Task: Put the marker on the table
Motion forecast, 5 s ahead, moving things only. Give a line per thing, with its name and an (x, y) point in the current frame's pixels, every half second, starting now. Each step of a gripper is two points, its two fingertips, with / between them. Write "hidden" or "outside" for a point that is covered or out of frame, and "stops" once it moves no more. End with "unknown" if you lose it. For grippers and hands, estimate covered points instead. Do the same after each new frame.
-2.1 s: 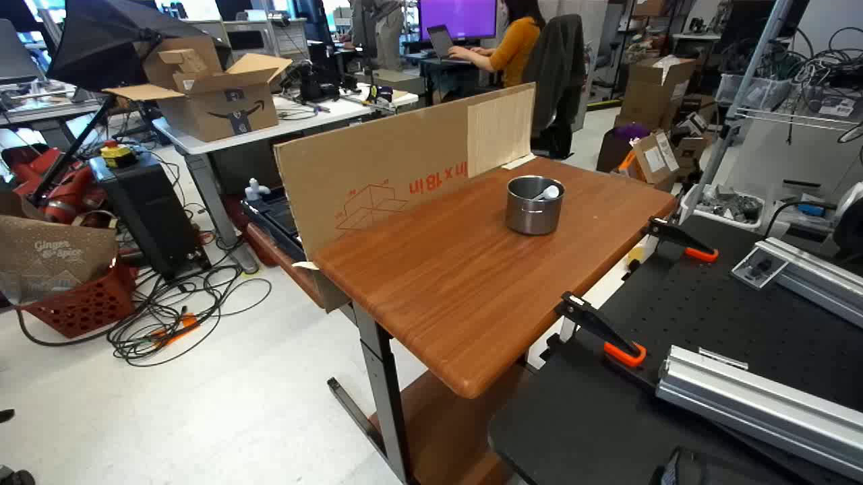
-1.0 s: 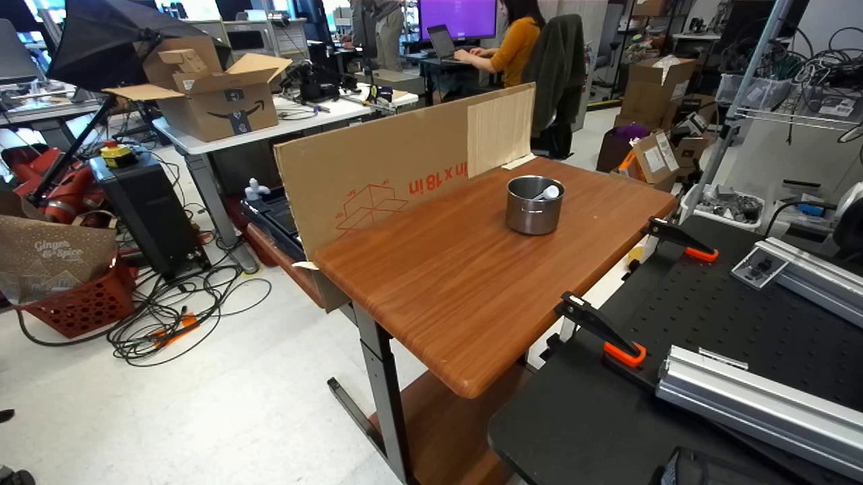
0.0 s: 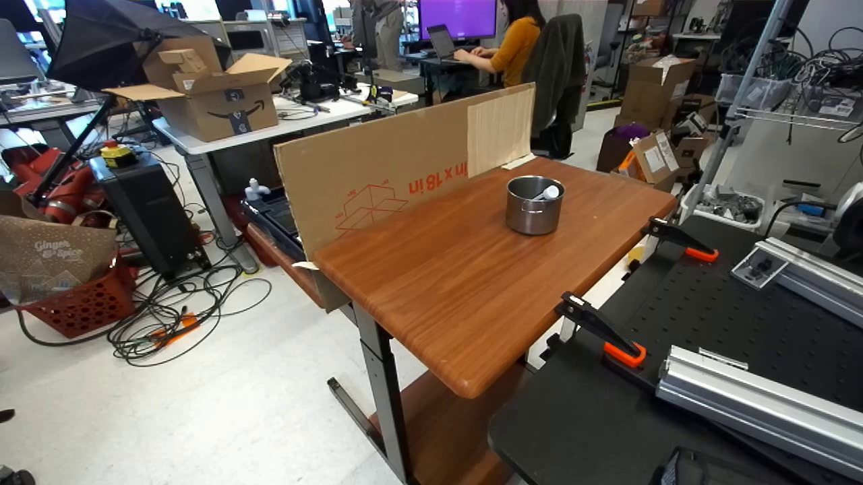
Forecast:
white marker with black cap: (535, 205) (535, 205) (535, 205) (535, 205) (535, 205) (535, 205) (535, 205) (535, 205) (534, 204) (530, 196) (525, 188)
gripper: outside (598, 0)/outside (574, 85)/(527, 83) (586, 121)/(543, 128) (598, 152)/(557, 164) (595, 170)/(554, 183) (592, 180)/(550, 194) (585, 192)/(556, 203) (574, 199)/(564, 203) (568, 192)/(558, 195) (560, 180)/(550, 183)

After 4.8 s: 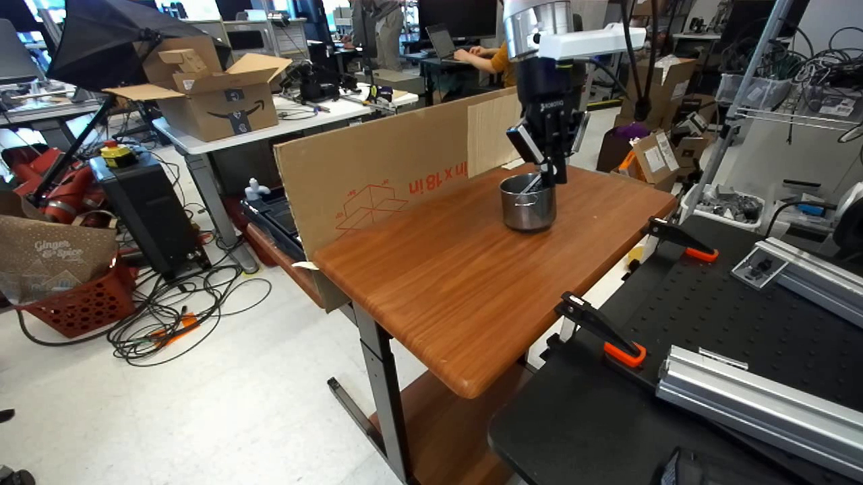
white marker with black cap: (526, 190) (524, 183) (513, 139) (504, 125) (503, 179) (479, 212) (453, 227) (449, 231) (451, 233) stops
gripper: (561, 183)/(552, 186) (556, 173)/(546, 176) (544, 125)/(534, 127) (545, 115)/(535, 115) (550, 170)/(540, 172) (520, 209)/(511, 212) (485, 230)/(476, 234) (482, 242)/(473, 246) (491, 254)/(483, 259) (498, 249)/(477, 262) (504, 239)/(468, 261)

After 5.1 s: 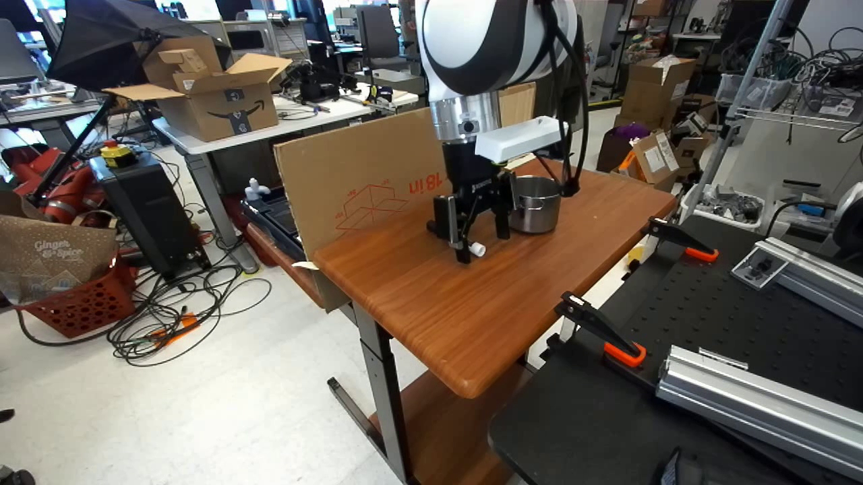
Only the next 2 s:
gripper: (504, 239)/(468, 262) (494, 231)/(458, 254) (475, 184)/(433, 202) (479, 166)/(435, 179) (479, 166)/(435, 179)

